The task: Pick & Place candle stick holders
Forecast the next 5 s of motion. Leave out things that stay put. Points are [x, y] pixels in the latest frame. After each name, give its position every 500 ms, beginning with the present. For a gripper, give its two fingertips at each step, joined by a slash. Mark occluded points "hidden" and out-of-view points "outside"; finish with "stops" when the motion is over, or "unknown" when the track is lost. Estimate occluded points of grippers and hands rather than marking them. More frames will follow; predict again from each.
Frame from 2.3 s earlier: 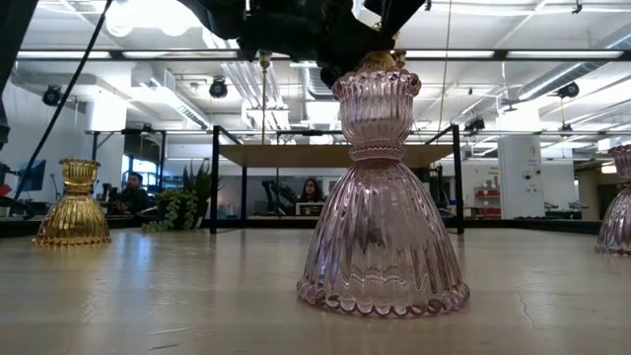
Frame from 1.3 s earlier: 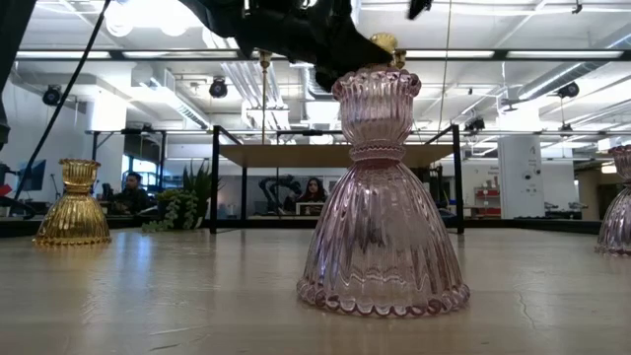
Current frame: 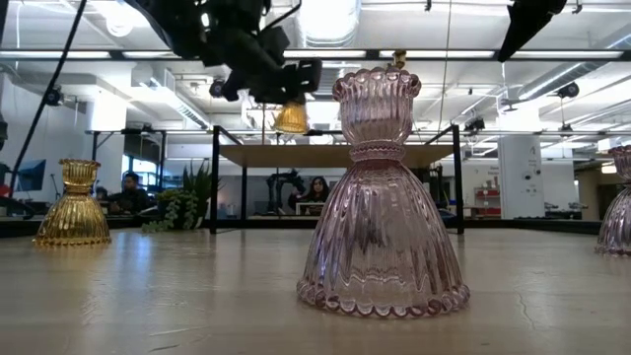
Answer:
amber glass candlestick holder: [292, 112] [289, 118] [285, 123] [282, 128] stops
robot's left gripper: [290, 102]/[300, 101] [281, 122]/[291, 120] [280, 126]/[290, 125] [281, 128]/[291, 126] [282, 129]/[291, 127] [280, 129]/[294, 126] [279, 129]/[298, 125] [271, 122]/[293, 118] [253, 94]/[264, 74] [153, 101]/[163, 75] [82, 130]/[96, 109]
robot's right gripper: [500, 63]/[501, 62] [499, 62]/[500, 61] [498, 62]/[499, 61] [498, 62]/[499, 61] [496, 61]/[498, 60] [496, 61]/[498, 60] [496, 61]/[498, 60] [496, 61]/[498, 60] [496, 61]/[498, 60] [488, 57]/[490, 57] [481, 55]/[484, 55]

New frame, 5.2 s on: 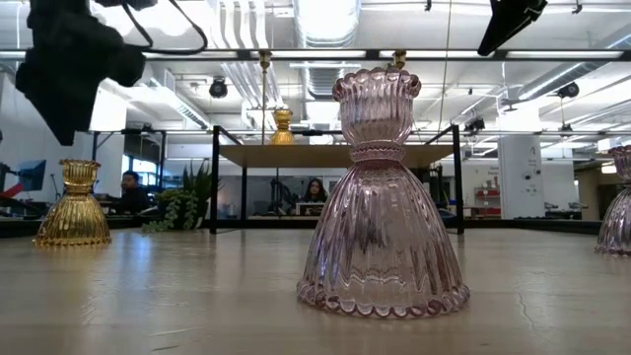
amber glass candlestick holder: [74, 203] [75, 203] [80, 204] [106, 196] [183, 155] [263, 116] [299, 118] [311, 109] [317, 100] [317, 100] [337, 91]
robot's left gripper: [65, 139]/[79, 124] [73, 152]/[86, 143] [72, 180]/[84, 172] [103, 175]/[104, 174] [183, 120]/[185, 117] [242, 97]/[244, 94] [286, 93]/[288, 90] [289, 94]/[291, 91] [297, 84]/[298, 81] [299, 79]/[300, 76] [300, 80]/[305, 66]
robot's right gripper: [480, 56]/[483, 56] [480, 57]/[483, 57] [485, 69]/[487, 68] [483, 68]/[485, 68] [428, 47]/[427, 53] [368, 41]/[366, 46] [310, 86]/[312, 88] [300, 103]/[305, 102] [301, 102]/[309, 99] [303, 101]/[307, 100] [321, 96]/[325, 95]

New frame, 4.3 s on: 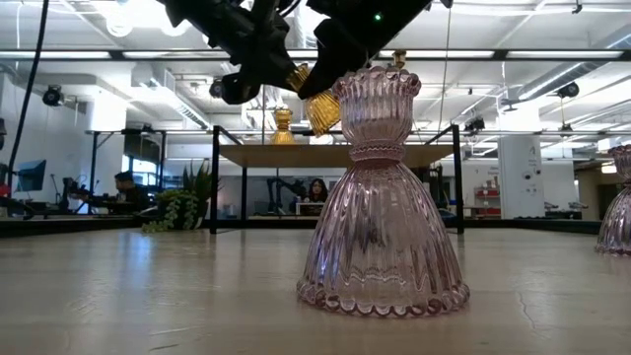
amber glass candlestick holder: [317, 100] [317, 100] [367, 79] hidden hidden hidden hidden hidden hidden hidden hidden
robot's left gripper: [298, 81]/[299, 78] [300, 78]/[303, 69] [293, 78]/[299, 68] [295, 63]/[301, 56] [288, 40]/[294, 32] [275, 29]/[280, 20] stops
robot's right gripper: [302, 101]/[307, 99] [306, 99]/[310, 98] [351, 79]/[357, 78] [384, 87]/[391, 89] [373, 115]/[381, 116] [374, 128]/[382, 129] [378, 131]/[386, 132] [376, 130]/[384, 132] [375, 130]/[383, 132] stops

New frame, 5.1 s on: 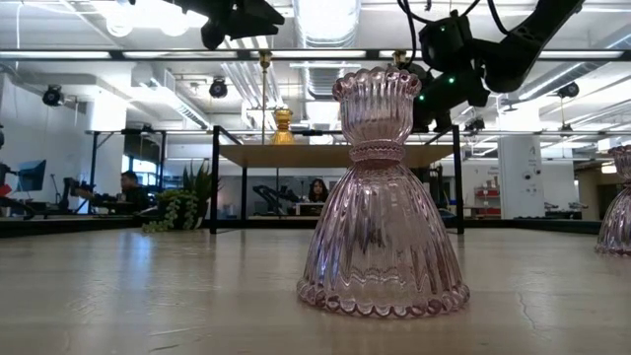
robot's left gripper: [275, 30]/[280, 21] [275, 30]/[280, 21] [275, 30]/[280, 21] [274, 43]/[277, 34] [274, 43]/[277, 35] [273, 43]/[277, 35] [273, 44]/[276, 35] [269, 31]/[264, 17] [225, 38]/[220, 19] [192, 50]/[190, 35] [218, 58]/[218, 48]
robot's right gripper: [371, 131]/[388, 133] [375, 124]/[393, 126] [393, 110]/[408, 113] [422, 55]/[423, 69] outside outside outside outside outside outside outside

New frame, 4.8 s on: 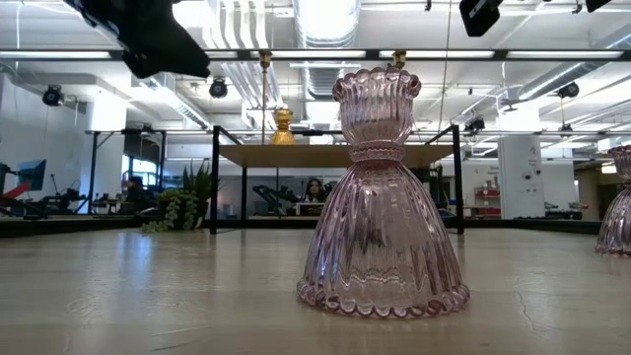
pink glass candlestick holder: [628, 201] [628, 201] [628, 201] [628, 201] [628, 201] [628, 201] [628, 201] [628, 201] [624, 201] [606, 202] [598, 203]
robot's left gripper: [207, 68]/[207, 57] [229, 49]/[230, 41] [231, 59]/[236, 53] [232, 59]/[236, 53] [233, 64]/[238, 58] [235, 61]/[240, 54] stops
robot's right gripper: outside [448, 35]/[448, 35] [475, 53]/[475, 53] [583, 34]/[583, 34] outside outside outside outside outside [609, 196]/[603, 198] [579, 195]/[581, 199]

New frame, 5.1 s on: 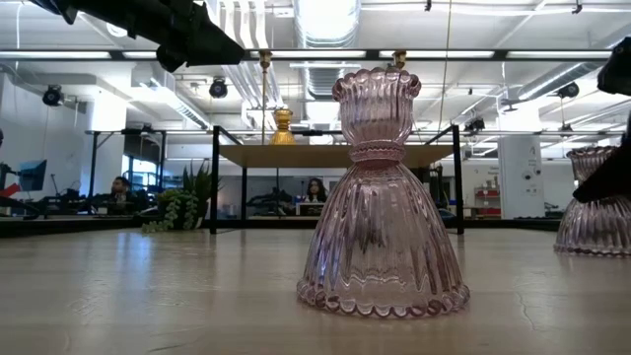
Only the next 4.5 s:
pink glass candlestick holder: [596, 203] [601, 192] [529, 110] [409, 86] [358, 88] [333, 95] [338, 96] [338, 102] [335, 110] [333, 115]
robot's right gripper: [576, 199]/[579, 202] [569, 186]/[571, 190] [496, 106]/[500, 113] [379, 60]/[387, 65] [326, 86]/[336, 89] [318, 90]/[328, 92] [325, 94]/[334, 96] [322, 97]/[329, 99] [315, 110]/[322, 112] [320, 114]/[327, 116]

